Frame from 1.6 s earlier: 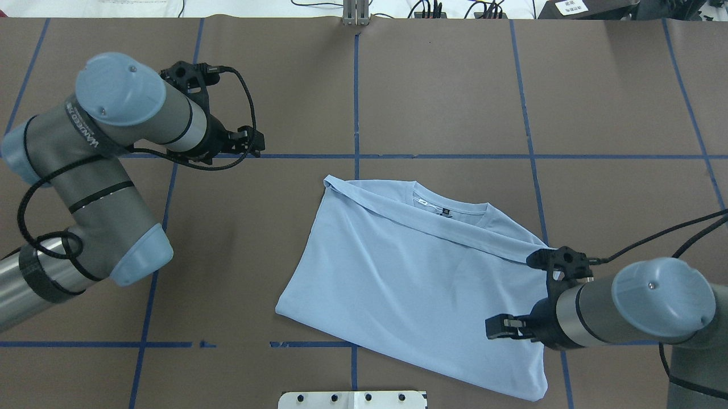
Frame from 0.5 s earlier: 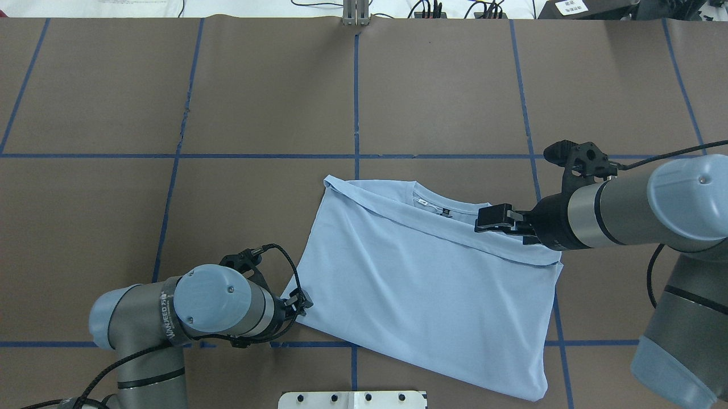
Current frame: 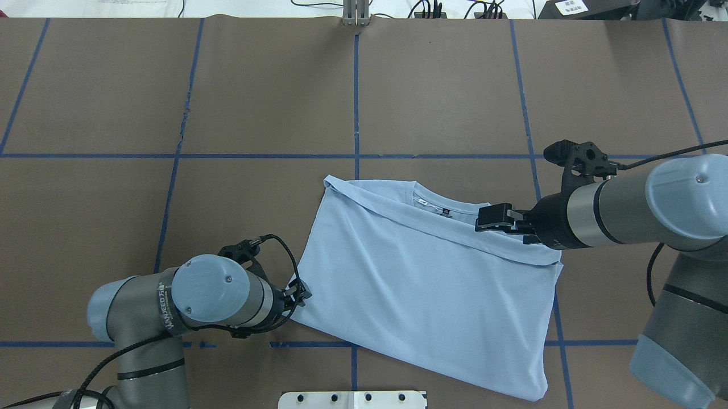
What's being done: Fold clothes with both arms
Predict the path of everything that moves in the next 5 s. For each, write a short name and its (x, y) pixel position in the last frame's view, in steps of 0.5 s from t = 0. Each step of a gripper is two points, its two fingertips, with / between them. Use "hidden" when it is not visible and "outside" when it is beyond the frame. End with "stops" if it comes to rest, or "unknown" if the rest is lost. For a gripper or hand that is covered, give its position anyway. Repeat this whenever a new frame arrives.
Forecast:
light blue t-shirt: (424, 279) (424, 279) (424, 279) (424, 279) (418, 271) (383, 243) (367, 222) (356, 203) (349, 191) stops
robot's left gripper: (267, 323)/(301, 302) (270, 321)/(302, 301) (278, 316)/(297, 304) (287, 305)/(287, 304) (276, 266)/(276, 266) (261, 192)/(262, 192) (255, 126)/(255, 126) (294, 87)/(295, 87) (293, 75)/(304, 70) (254, 60)/(288, 48) (216, 87)/(253, 77)
robot's right gripper: (478, 226)/(522, 237) (478, 226)/(522, 237) (479, 226)/(522, 237) (479, 226)/(523, 237) (480, 226)/(524, 238) (481, 226)/(525, 238) (480, 226)/(524, 237) (481, 225)/(525, 237) (482, 222)/(526, 234) (469, 217)/(513, 229) (421, 223)/(466, 229)

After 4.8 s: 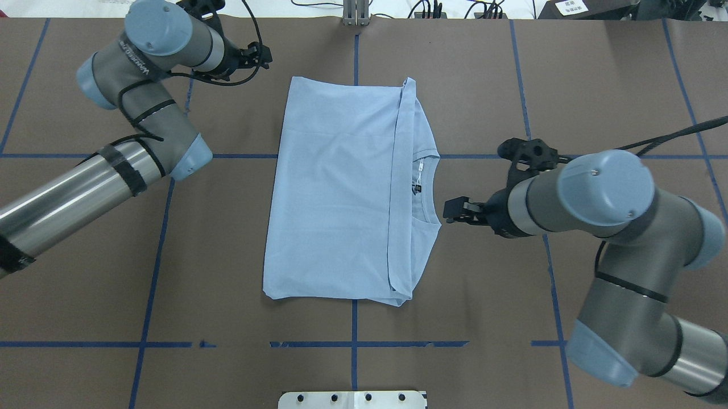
light blue t-shirt: (349, 191) (349, 191) (349, 191) (349, 191) (349, 191) (349, 191) (349, 191) (353, 193) (362, 198) (372, 203) (374, 204)
robot's left gripper: (230, 76)/(266, 65) (208, 96)/(246, 86) (205, 109)/(244, 99) (208, 117)/(246, 108) stops
robot's right gripper: (450, 218)/(494, 228) (385, 238)/(431, 238) (366, 277)/(409, 262) (378, 290)/(407, 273) (385, 290)/(398, 281) (390, 289)/(399, 281) (399, 278)/(399, 278) (436, 272)/(437, 271) (469, 280)/(471, 279) (443, 249)/(476, 240) (421, 216)/(462, 206)

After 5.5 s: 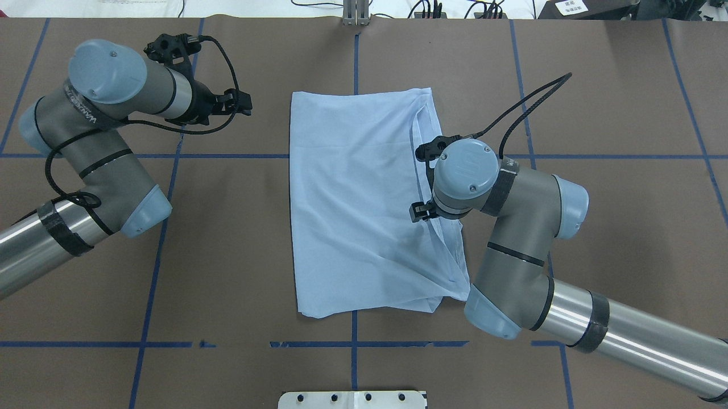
robot's left gripper: (210, 120)/(248, 111) (210, 120)/(248, 111) (212, 119)/(250, 110) (214, 118)/(252, 109) (222, 132)/(259, 120) (243, 158)/(279, 138) (238, 164)/(274, 143) (237, 165)/(273, 144) (237, 166)/(273, 145) (237, 166)/(274, 146) (234, 192)/(270, 170)
robot's right gripper: (427, 217)/(467, 206) (428, 218)/(468, 207) (438, 209)/(477, 197) (461, 197)/(499, 183) (435, 184)/(475, 171) (415, 176)/(456, 165) (409, 149)/(447, 139) (414, 143)/(450, 133) (424, 139)/(460, 129) (439, 128)/(475, 117) (432, 127)/(468, 117)

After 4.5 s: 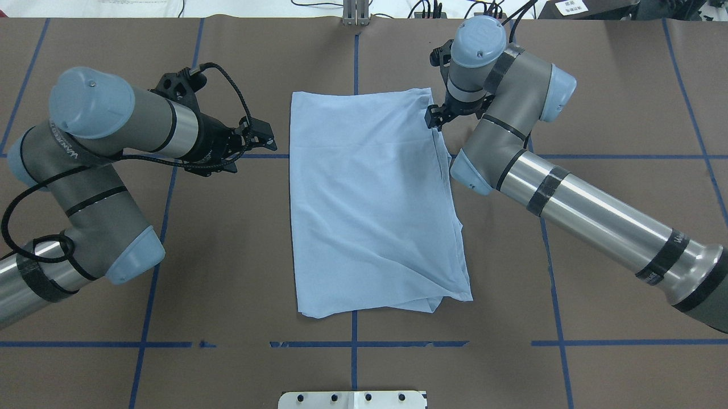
robot's left gripper: (237, 166)/(274, 146) (234, 193)/(270, 171) (260, 286)/(297, 258) (283, 313)/(320, 285) (290, 315)/(324, 290) (292, 323)/(323, 300) (293, 322)/(319, 301) (296, 318)/(317, 302) (306, 311)/(308, 310) stops
robot's right gripper: (439, 128)/(475, 117) (432, 127)/(468, 118) (435, 160)/(474, 156) (429, 175)/(469, 174) (428, 176)/(468, 175) (428, 175)/(468, 175) (428, 175)/(468, 175) (429, 176)/(469, 175) (429, 176)/(469, 175) (424, 180)/(465, 182) (404, 232)/(446, 244)

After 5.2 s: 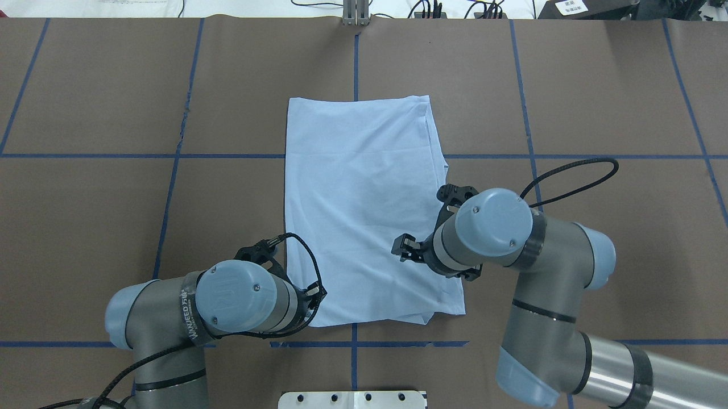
light blue t-shirt: (369, 215) (369, 215) (369, 215) (369, 215) (369, 215) (369, 215) (369, 215) (369, 215) (367, 215) (357, 230) (346, 255)
robot's left gripper: (304, 313)/(306, 311) (309, 313)/(311, 311) (310, 312)/(312, 311) (310, 313)/(312, 311) (309, 312)/(311, 311) (309, 312)/(311, 311) (309, 312)/(311, 311) (310, 312)/(312, 311) (309, 312)/(311, 311) (299, 335)/(301, 334) (292, 374)/(294, 373)
robot's right gripper: (404, 257)/(446, 271) (410, 284)/(452, 299) (414, 290)/(455, 306) (420, 302)/(462, 319) (417, 311)/(459, 327) (419, 309)/(457, 324) (426, 307)/(449, 316) (432, 307)/(436, 308) (426, 301)/(429, 301) (420, 308)/(422, 309) (410, 336)/(413, 337)

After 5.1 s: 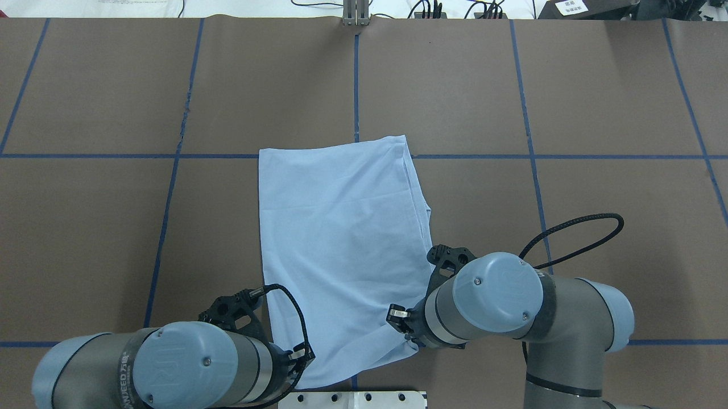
light blue t-shirt: (345, 258) (345, 239) (345, 221) (345, 202) (346, 194) stops
robot's left gripper: (291, 372)/(294, 371) (282, 305)/(285, 303) (275, 240)/(277, 239) (266, 175)/(269, 174) (243, 128)/(267, 115) (231, 120)/(267, 102) (171, 96)/(211, 84) (25, 61)/(70, 63) outside outside outside
robot's right gripper: (409, 333)/(412, 334) (402, 267)/(405, 268) (383, 207)/(385, 208) (373, 156)/(375, 157) (384, 111)/(405, 120) (375, 108)/(414, 120) (400, 111)/(443, 110) (533, 80)/(578, 71) (670, 94)/(712, 85) outside outside

